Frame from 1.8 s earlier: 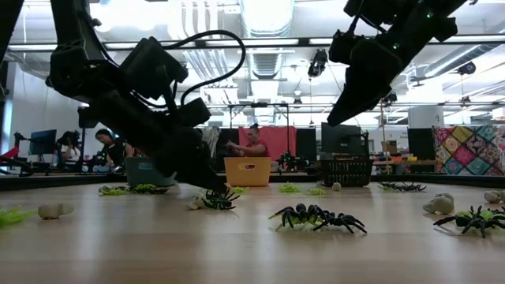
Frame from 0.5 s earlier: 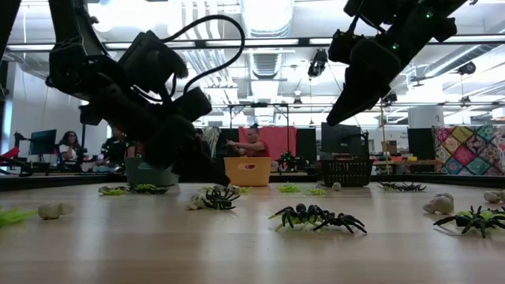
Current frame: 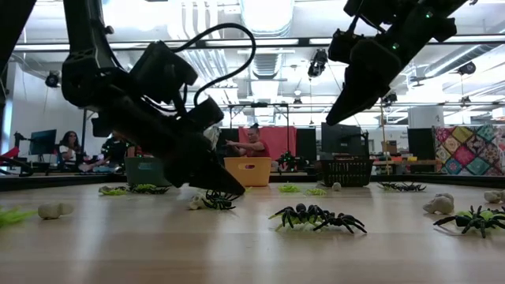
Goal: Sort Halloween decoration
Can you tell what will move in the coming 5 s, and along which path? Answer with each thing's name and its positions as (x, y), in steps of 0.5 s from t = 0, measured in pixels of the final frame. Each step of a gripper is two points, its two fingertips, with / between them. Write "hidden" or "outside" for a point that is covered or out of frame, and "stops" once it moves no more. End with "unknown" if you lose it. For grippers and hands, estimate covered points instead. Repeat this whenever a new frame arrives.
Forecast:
robot's left gripper: (240, 193)/(241, 195) (240, 194)/(240, 195) (225, 139)/(225, 139) (152, 123)/(152, 123) (144, 146)/(144, 146) (144, 156)/(145, 156) (150, 146)/(152, 146) (190, 97)/(191, 94) (231, 73)/(230, 68) (280, 120)/(280, 118) (305, 167)/(307, 166)
robot's right gripper: (328, 122)/(328, 125) (328, 123)/(328, 125) (326, 121)/(326, 124) (321, 116)/(321, 119) (320, 115)/(321, 119) (320, 115)/(320, 119) (319, 114)/(321, 120) (326, 112)/(327, 118) (362, 141)/(359, 143) (353, 151)/(351, 152) (348, 146)/(346, 147)

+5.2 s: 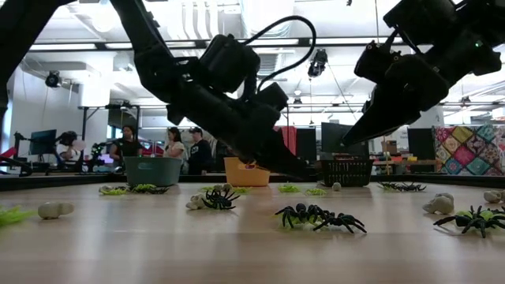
robot's left gripper: (305, 176)/(306, 176) (303, 188)/(304, 189) (302, 189)/(304, 189) (304, 200)/(306, 201) (301, 195)/(303, 195) (293, 175)/(294, 175) (269, 123)/(269, 121) (233, 70)/(233, 67) (221, 76)/(221, 73) (220, 89)/(221, 86) (220, 91)/(220, 88)
robot's right gripper: (346, 143)/(344, 145) (335, 160)/(333, 162) (325, 190)/(325, 187) (322, 202)/(322, 198) (324, 209)/(324, 206) (319, 199)/(319, 198) (313, 184)/(314, 184) (286, 114)/(287, 115) (332, 127)/(334, 127) (348, 157)/(350, 157) (339, 157)/(345, 157)

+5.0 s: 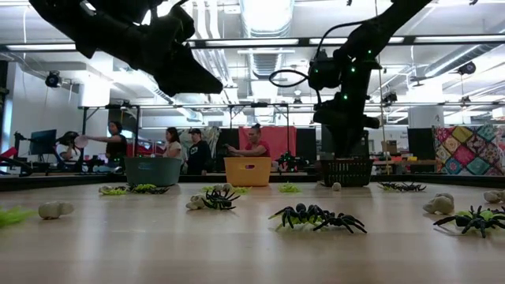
robot's left gripper: (220, 91)/(220, 88) (216, 98)/(216, 96) (200, 120)/(199, 120) (201, 124)/(196, 125) (205, 160)/(201, 163) (203, 174)/(199, 178) (204, 173)/(200, 177) (210, 175)/(206, 179) (209, 188)/(205, 192) stops
robot's right gripper: (339, 157)/(345, 157) (331, 145)/(339, 146) (324, 108)/(330, 111) (339, 98)/(342, 103) (332, 99)/(336, 103) (322, 101)/(327, 106) (321, 103)/(325, 108) (319, 103)/(322, 109) stops

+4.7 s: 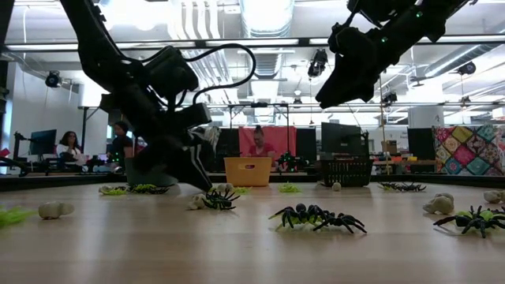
green toy spider: (216, 190) (217, 182) (218, 174) (224, 148) (236, 96) (248, 62) (257, 59) (262, 59) hidden (190, 197) (190, 197)
robot's left gripper: (207, 190)/(206, 190) (206, 188)/(206, 188) (208, 177)/(208, 177) (215, 153)/(215, 153) (231, 79)/(231, 79) (245, 68)/(245, 68) (259, 61)/(259, 61) (255, 61)/(255, 61) (254, 76)/(254, 76) (204, 146)/(204, 146) (192, 175)/(191, 175)
robot's right gripper: (317, 101)/(320, 107) (316, 101)/(320, 107) (316, 100)/(320, 107) (310, 94)/(313, 100) (296, 58)/(296, 65) (289, 28)/(288, 36) (269, 35)/(269, 42) (273, 43)/(270, 49) (278, 67)/(276, 76) (287, 93)/(285, 101) (290, 96)/(288, 102)

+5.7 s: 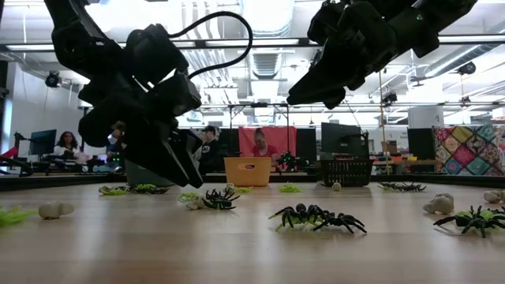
green toy spider: (190, 197) (195, 197) (195, 197) (194, 197) (194, 197) (193, 197) (193, 197) (193, 197) (199, 196) stops
robot's left gripper: (196, 186)/(184, 185) (196, 201)/(187, 203) (192, 200)/(190, 200) (195, 189)/(192, 189) (206, 166)/(204, 167) (188, 179)/(184, 179) (181, 185)/(177, 185) (190, 190)/(186, 191) (190, 203)/(187, 203) (189, 204)/(185, 205) (193, 201)/(190, 201)
robot's right gripper: (290, 97)/(288, 103) (292, 100)/(290, 105) (292, 100)/(290, 105) (292, 100)/(290, 104) (278, 109)/(278, 114) (252, 141)/(255, 146) (222, 162)/(227, 167) (214, 181)/(227, 191) (205, 173)/(222, 187) (194, 185)/(211, 199) (198, 189)/(207, 197)

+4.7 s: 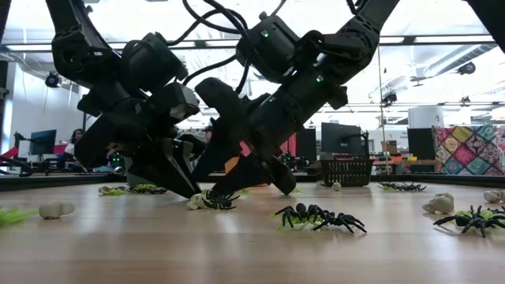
green toy spider: (201, 196) (201, 196) (201, 196) (201, 196) (202, 196) (208, 185) (226, 164) (261, 147) (328, 140) hidden hidden
robot's left gripper: (190, 203)/(187, 204) (194, 200)/(190, 201) (194, 199)/(191, 200) (193, 197)/(185, 197) (187, 192)/(171, 192) (189, 161)/(176, 159) (193, 110)/(183, 104) (192, 107)/(183, 102) (194, 106)/(184, 100) (196, 119)/(188, 114) (203, 149)/(197, 146)
robot's right gripper: (194, 186)/(209, 198) (199, 190)/(206, 196) (204, 194)/(204, 194) (204, 195)/(204, 195) (207, 193)/(207, 193) (213, 177)/(213, 177) (228, 158)/(228, 158) (262, 138)/(262, 138) (337, 145)/(337, 145) (338, 156)/(341, 155) (321, 116)/(324, 116)

